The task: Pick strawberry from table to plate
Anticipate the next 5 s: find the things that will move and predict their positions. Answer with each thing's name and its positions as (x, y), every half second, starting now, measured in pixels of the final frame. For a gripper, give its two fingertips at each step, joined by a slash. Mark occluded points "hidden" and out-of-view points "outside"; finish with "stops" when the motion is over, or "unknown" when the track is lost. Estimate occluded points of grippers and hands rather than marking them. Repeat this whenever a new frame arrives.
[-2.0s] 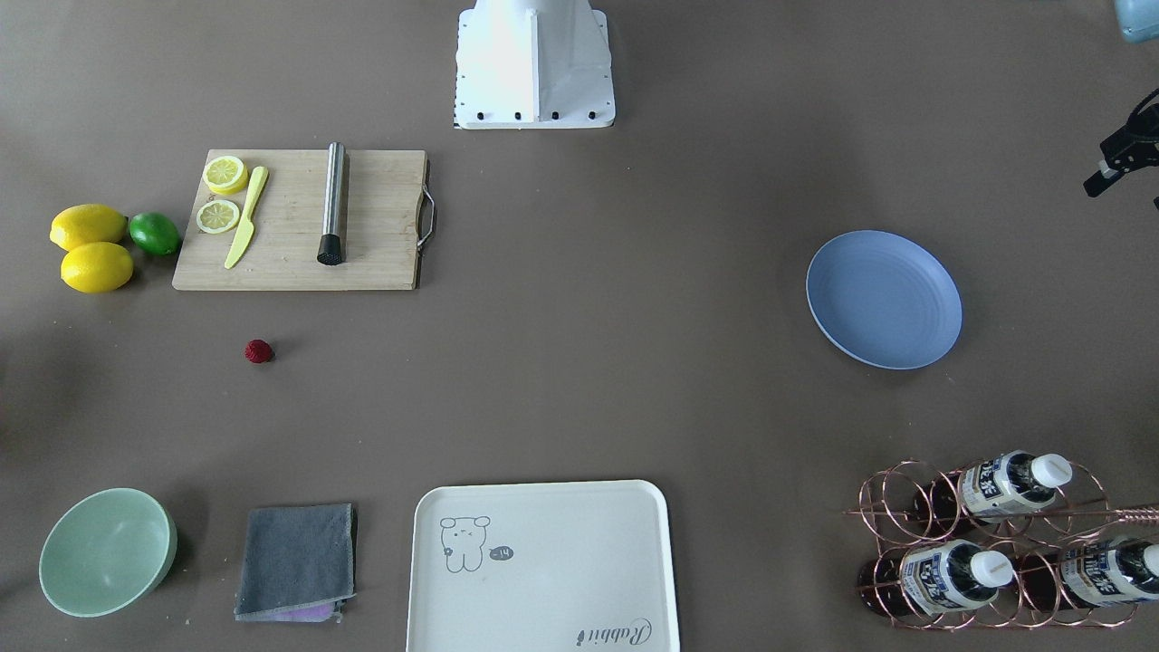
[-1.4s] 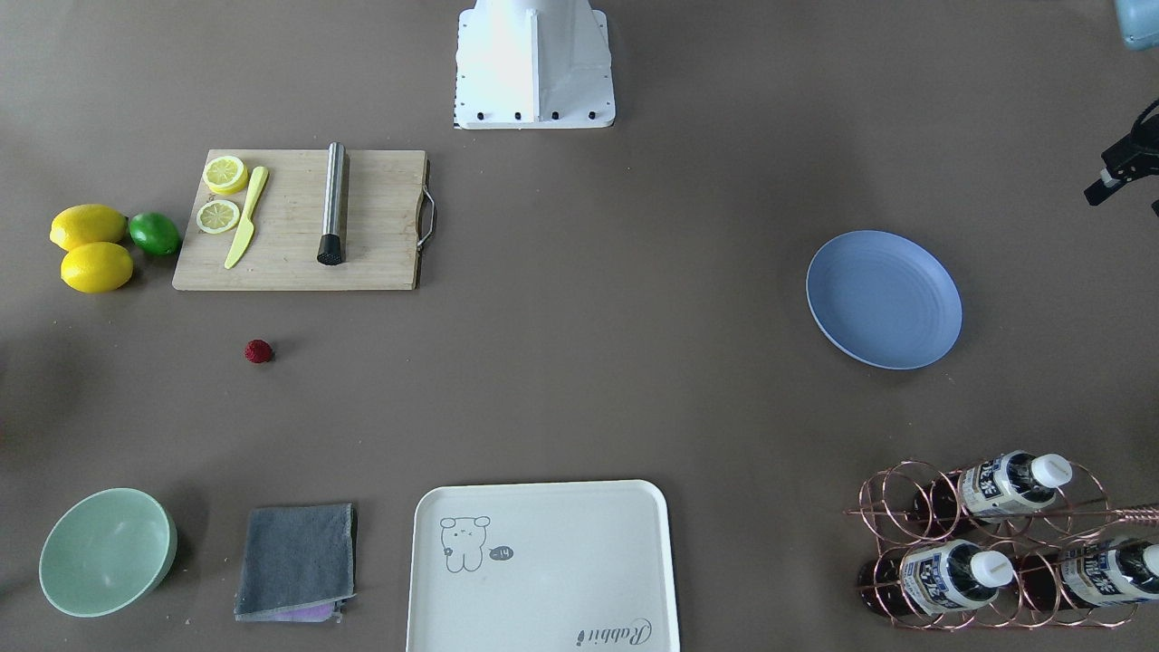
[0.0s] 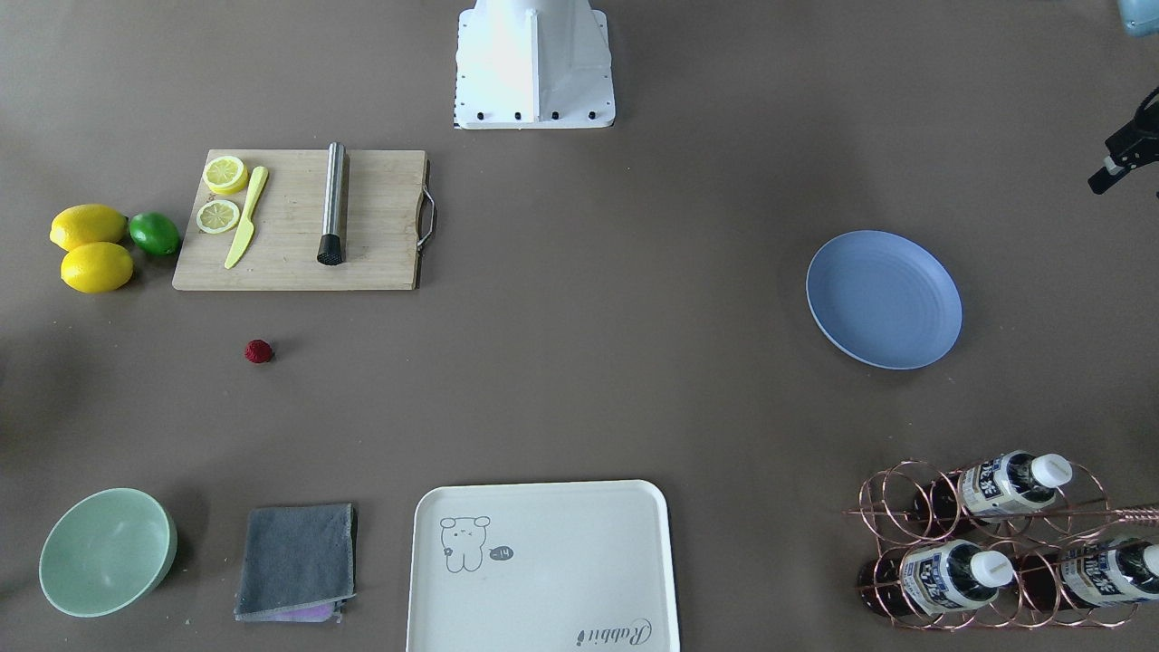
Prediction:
blue plate: (884, 299) (884, 299) (884, 299) (884, 299) (884, 299) (876, 296) (867, 292) (839, 289) (737, 285) (651, 287) (603, 289)
robot's left gripper: outside/(1097, 189) outside/(1106, 202) (1094, 243)/(1030, 240) (1023, 280)/(967, 281) (987, 293)/(940, 294) (957, 295)/(930, 295) (943, 287)/(940, 287) (921, 273)/(919, 273) (812, 262)/(810, 263) (710, 267)/(708, 267) (675, 260)/(672, 260)
robot's right gripper: outside outside outside outside outside outside outside (67, 266)/outside (188, 307)/(114, 330) (275, 338)/(211, 355) (287, 341)/(237, 354)

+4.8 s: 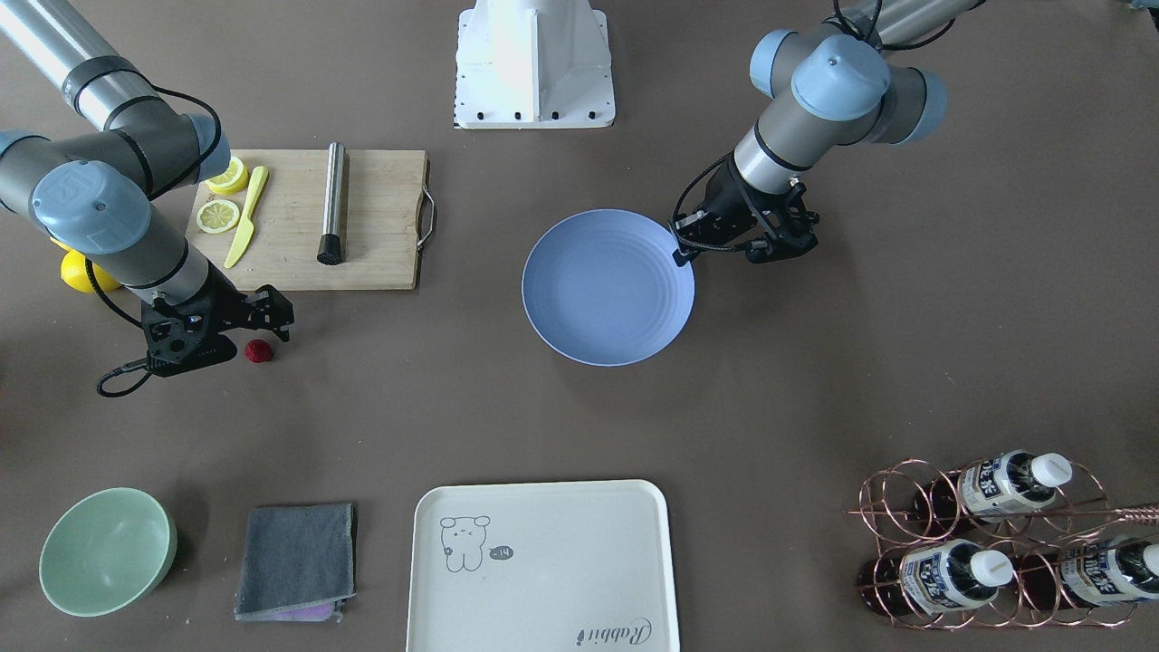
red strawberry: (259, 351) (263, 351) (298, 345) (386, 327) (481, 297) (559, 274) (586, 283) (589, 286) stops
robot's left gripper: (683, 262)/(681, 262) (664, 256)/(662, 256) (660, 249)/(634, 252) (717, 252)/(666, 258) (854, 280)/(799, 280) (937, 292)/(881, 289) (953, 291)/(898, 288) (956, 289)/(901, 286) (978, 286)/(923, 282) (1080, 287)/(1016, 281) outside/(1144, 257)
robot's right gripper: (284, 339)/(224, 354) (289, 345)/(248, 356) (291, 354)/(269, 361) (371, 344)/(349, 351) (509, 292)/(487, 297) (582, 277)/(561, 280) (598, 288)/(577, 291) (606, 288)/(573, 291) (546, 290)/(478, 298) (295, 311)/(212, 327) outside

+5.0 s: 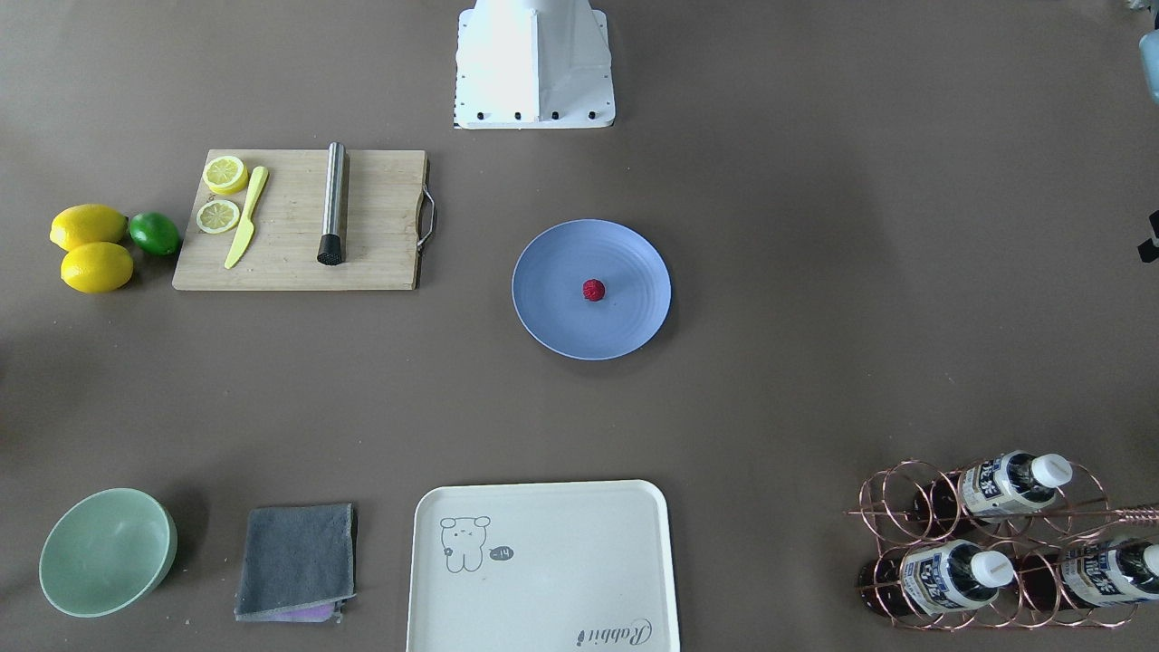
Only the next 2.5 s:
robot's left gripper: outside/(1147, 256) outside outside outside outside outside

